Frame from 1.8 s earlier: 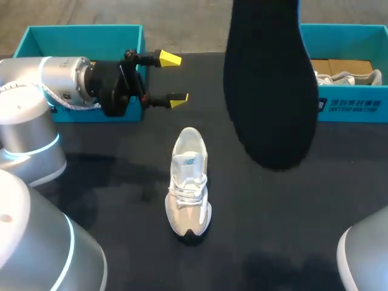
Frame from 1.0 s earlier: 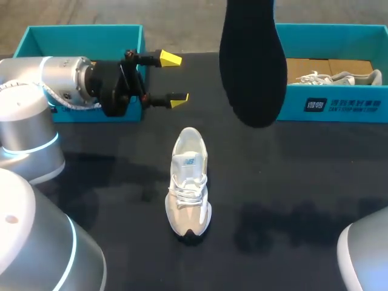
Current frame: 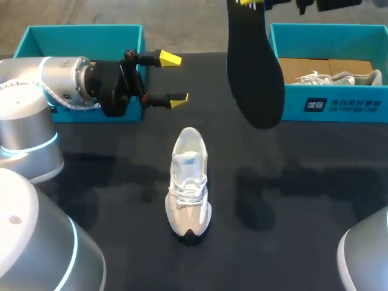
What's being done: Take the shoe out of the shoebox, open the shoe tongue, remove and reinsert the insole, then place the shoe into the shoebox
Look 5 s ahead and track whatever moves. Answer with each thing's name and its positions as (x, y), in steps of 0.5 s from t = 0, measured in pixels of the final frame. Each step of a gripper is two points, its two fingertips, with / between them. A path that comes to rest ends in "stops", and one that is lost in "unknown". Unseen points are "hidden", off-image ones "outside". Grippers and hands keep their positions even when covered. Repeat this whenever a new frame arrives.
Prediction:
black and blue insole: (253, 53) (241, 61) (229, 68) (219, 74) (214, 75) stops
robot's left gripper: (181, 63)/(187, 95) (181, 63)/(187, 95) (181, 63)/(187, 95) (181, 63)/(187, 95) (181, 63)/(187, 95) (181, 63)/(187, 95) (181, 63)/(187, 95) (184, 68)/(189, 97) (194, 85)/(196, 96) (203, 84)/(204, 91) (209, 85)/(209, 86)
robot's right gripper: (240, 2)/(240, 3) (225, 12)/(226, 13) (212, 29)/(213, 30) (210, 30)/(210, 31) (201, 34)/(202, 35) stops

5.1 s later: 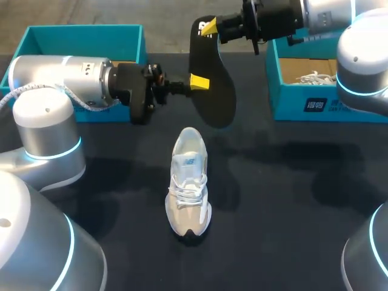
black and blue insole: (212, 73) (195, 67) (178, 61) (161, 65) (156, 69) (153, 75) (147, 69) (147, 69) (151, 74) (152, 80) (153, 89)
robot's left gripper: (209, 85)/(209, 86) (201, 74)/(201, 76) (175, 66)/(175, 68) (154, 72)/(154, 74) (153, 73)/(153, 75) (149, 78)/(149, 80) (143, 67)/(143, 70) (144, 63)/(144, 65) (147, 63)/(147, 65) (148, 60)/(148, 61) (149, 71)/(149, 70)
robot's right gripper: (202, 34)/(202, 35) (205, 13)/(213, 38) (221, 8)/(231, 47) (210, 31)/(220, 68) stops

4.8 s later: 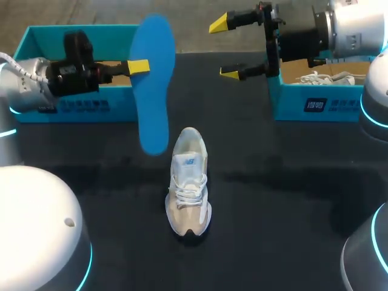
black and blue insole: (152, 83) (153, 98) (154, 109) (155, 112) stops
robot's left gripper: (149, 64)/(148, 64) (150, 76)/(149, 75) (152, 86)/(151, 85) (153, 90)/(153, 88) stops
robot's right gripper: (209, 32)/(220, 68) (209, 31)/(220, 68) (209, 31)/(220, 68) (209, 31)/(220, 68) (198, 35)/(217, 68) (172, 28)/(205, 58) (143, 41)/(186, 59) (116, 47)/(162, 58) (106, 63)/(152, 67) (103, 76)/(148, 75) (112, 71)/(158, 72)

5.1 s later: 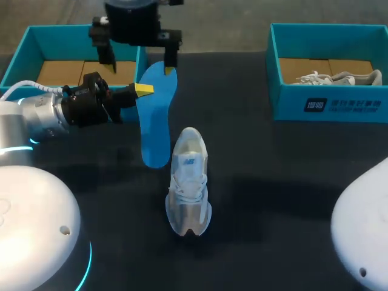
black and blue insole: (156, 113) (156, 113) (156, 113) (156, 113) (156, 113) (156, 113) (153, 99) (151, 87) (149, 76) (145, 70) (145, 74)
robot's left gripper: (153, 90)/(153, 88) (153, 90)/(153, 88) (153, 90)/(153, 88) (153, 90)/(153, 88) (153, 90)/(153, 88) (153, 90)/(153, 88) (151, 78)/(150, 77) (143, 65)/(142, 64) (145, 67)/(144, 67) (141, 65)/(140, 67) (137, 67)/(137, 69)
robot's right gripper: (117, 71)/(163, 72) (141, 63)/(185, 75) (154, 64)/(193, 83) (161, 64)/(193, 86) (171, 63)/(192, 88) (179, 66)/(190, 92) (182, 70)/(189, 96) stops

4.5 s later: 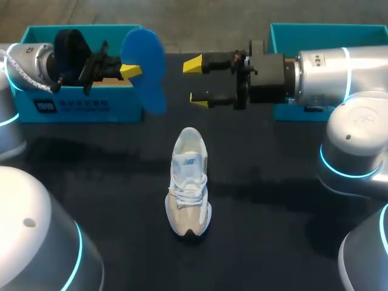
black and blue insole: (145, 70) (145, 74) (144, 78) (145, 82) stops
robot's left gripper: (141, 65)/(140, 67) (137, 67)/(137, 69) (141, 80)/(141, 82) (141, 81)/(141, 83) (143, 84)/(143, 86) stops
robot's right gripper: (183, 69)/(190, 96) (183, 69)/(190, 96) (183, 69)/(190, 96) (183, 69)/(190, 96) (183, 69)/(190, 96) (183, 69)/(190, 96) (183, 69)/(190, 96) (183, 69)/(190, 96) (182, 69)/(189, 96) (174, 75)/(182, 99) (160, 79)/(165, 93)

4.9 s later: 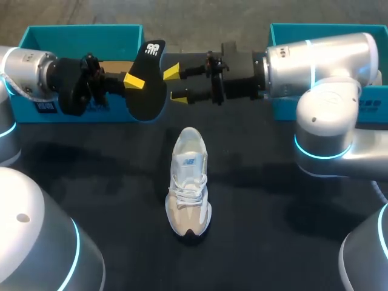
black and blue insole: (147, 82) (147, 82) (147, 82) (146, 82) (145, 82) (145, 82) (144, 82) (149, 86) (157, 93) (166, 101) (177, 98)
robot's left gripper: (143, 86)/(143, 87) (143, 86)/(143, 87) (143, 86)/(143, 87) (143, 86)/(143, 87) (143, 86)/(143, 87) (143, 86)/(143, 87) (142, 83)/(144, 92) (129, 76)/(132, 101) (119, 81)/(111, 107) (115, 79)/(105, 104) (124, 90)/(110, 112)
robot's right gripper: (163, 77)/(169, 94) (152, 84)/(158, 96) (147, 84)/(151, 92) (147, 85)/(150, 90) (148, 88)/(149, 90) (146, 88)/(148, 90) (146, 89)/(146, 90) (152, 92)/(153, 94) (164, 104)/(164, 105) (172, 113)/(172, 114) (180, 109)/(180, 110)

